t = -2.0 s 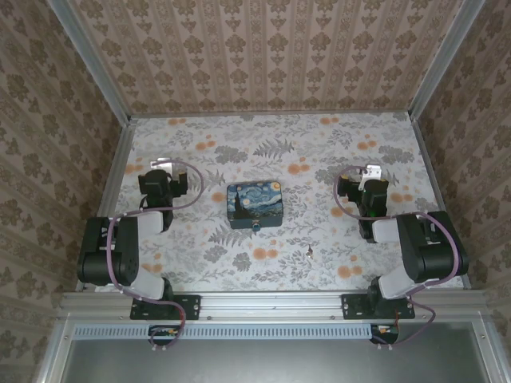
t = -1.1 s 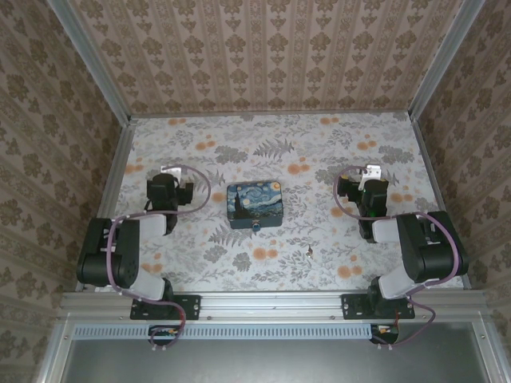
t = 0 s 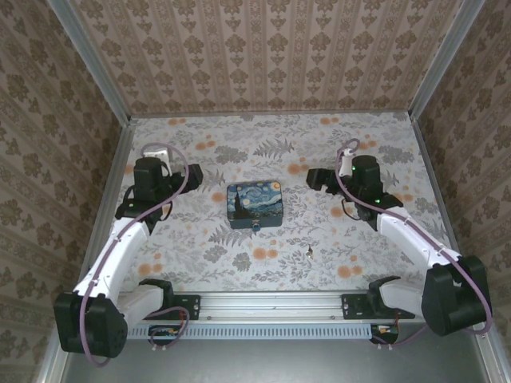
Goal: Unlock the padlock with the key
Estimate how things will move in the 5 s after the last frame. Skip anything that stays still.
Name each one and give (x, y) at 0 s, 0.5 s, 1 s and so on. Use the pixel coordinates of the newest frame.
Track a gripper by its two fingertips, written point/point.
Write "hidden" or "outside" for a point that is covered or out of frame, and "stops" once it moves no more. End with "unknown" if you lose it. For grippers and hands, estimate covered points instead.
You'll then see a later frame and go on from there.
Starry Night tin box: (255, 204) (255, 204) (255, 204) (255, 204) (254, 201) (256, 191) (257, 187) stops
small metal padlock: (256, 227) (256, 227) (256, 227) (256, 227) (256, 224) (257, 213) (257, 207) stops
robot's left gripper: (169, 175)/(196, 169) (175, 180)/(200, 174) (196, 190)/(221, 186) (218, 202)/(240, 197) (229, 199)/(251, 194) (231, 184)/(251, 178) (206, 175)/(227, 167) (192, 186)/(215, 180) (187, 196)/(211, 190) (202, 202)/(227, 198) (205, 202)/(230, 198)
robot's right gripper: (309, 173)/(331, 175) (290, 189)/(310, 191) (288, 193)/(306, 196) (280, 204)/(293, 206) (274, 202)/(282, 204) (275, 184)/(284, 188) (286, 188)/(300, 193) (302, 236)/(318, 237) (306, 246)/(322, 246) (305, 251)/(319, 250) (304, 251)/(317, 250)

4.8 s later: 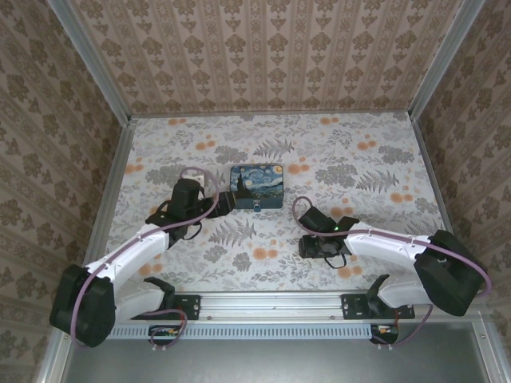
robot's left gripper: (205, 202)/(230, 199) (206, 201)/(230, 197) (206, 201)/(230, 197) (207, 201)/(231, 197) (226, 190)/(244, 179) (245, 175)/(247, 158) (265, 174)/(261, 158) (266, 165)/(262, 153) (265, 167)/(261, 156) (264, 166)/(261, 158) (264, 164)/(262, 160)
robot's right gripper: (305, 251)/(318, 250) (305, 252)/(317, 250) (309, 250)/(310, 250) (300, 241)/(300, 241) (281, 191)/(282, 191) (267, 165)/(267, 165) (264, 163)/(264, 163) (264, 168)/(264, 168) (267, 169)/(267, 169) stops

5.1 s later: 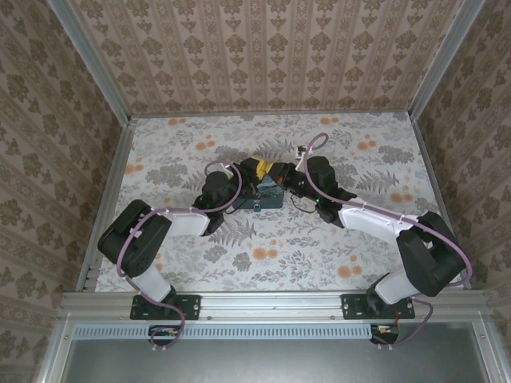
small silver key: (263, 168) (259, 167) (256, 165) (261, 162) (267, 162) (267, 162) (266, 163) (265, 167) (264, 174) (263, 185) (261, 187)
robot's left gripper: (263, 164)/(262, 161) (263, 163)/(263, 162) (253, 158)/(253, 158) (260, 153)/(260, 153) (268, 158)/(268, 158) (268, 156)/(268, 156) (268, 156)/(268, 156) (268, 156)/(268, 155) (242, 152)/(246, 144) (252, 174)/(257, 165) (257, 179)/(261, 171)
robot's right gripper: (268, 168)/(268, 169) (268, 167)/(271, 170) (286, 168)/(292, 174) (270, 170)/(275, 174) (266, 166)/(269, 168) (265, 166)/(268, 168) (265, 168)/(267, 169) (266, 169)/(266, 169) (269, 175)/(269, 175) (264, 187)/(264, 187) (265, 185)/(265, 185)

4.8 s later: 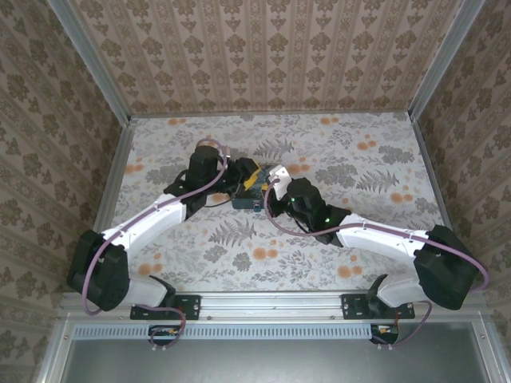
small silver key: (261, 187) (260, 187) (259, 187) (259, 185) (261, 173) (264, 160) (261, 159) (257, 160) (253, 162) stops
robot's left gripper: (256, 177)/(260, 169) (260, 182)/(264, 175) (262, 180)/(262, 178) (259, 176)/(259, 176) (242, 155)/(242, 155) (242, 151)/(243, 151) (247, 150)/(247, 149) (249, 152)/(249, 152) stops
robot's right gripper: (264, 187)/(265, 187) (265, 186)/(265, 185) (264, 186)/(265, 185) (262, 188)/(277, 178) (280, 166)/(292, 167) (267, 160)/(272, 166) (262, 156)/(264, 160) (257, 158)/(259, 161) (254, 160)/(256, 163) stops

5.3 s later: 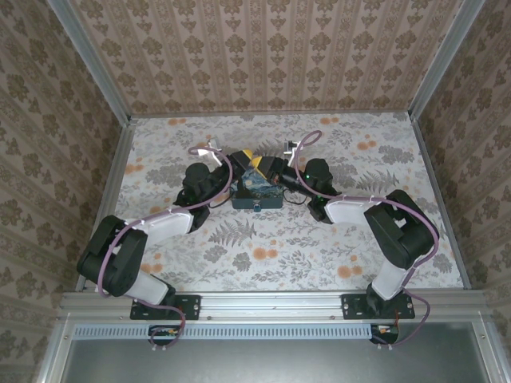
small silver key: (251, 162) (251, 162) (251, 162) (252, 162) (252, 162) (251, 159) (237, 163) hidden hidden hidden hidden
robot's left gripper: (250, 153)/(250, 153) (249, 152)/(249, 152) (249, 152)/(249, 152) (249, 153)/(249, 153) (249, 153)/(249, 153) (245, 155)/(249, 151) (224, 167)/(235, 160) (250, 212)/(268, 216) (249, 211)/(265, 215) (252, 207)/(267, 211) (260, 201)/(272, 203)
robot's right gripper: (252, 162)/(253, 164) (253, 165)/(254, 166) (254, 165)/(255, 166) (254, 164)/(255, 166) (255, 165)/(255, 165) (256, 164)/(256, 164) (264, 170)/(264, 170) (272, 171)/(272, 172) (273, 176)/(273, 177) stops

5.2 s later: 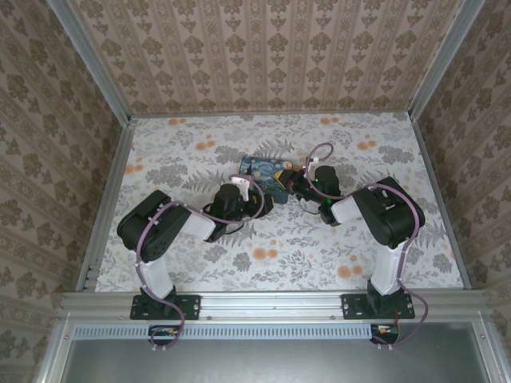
robot's left gripper: (261, 199)/(272, 200) (263, 200)/(273, 200) (267, 200)/(275, 199) (268, 199)/(276, 197) (271, 200)/(279, 197) (270, 201)/(278, 198) (270, 201)/(278, 197) (272, 201)/(280, 198) (270, 200)/(276, 196) stops

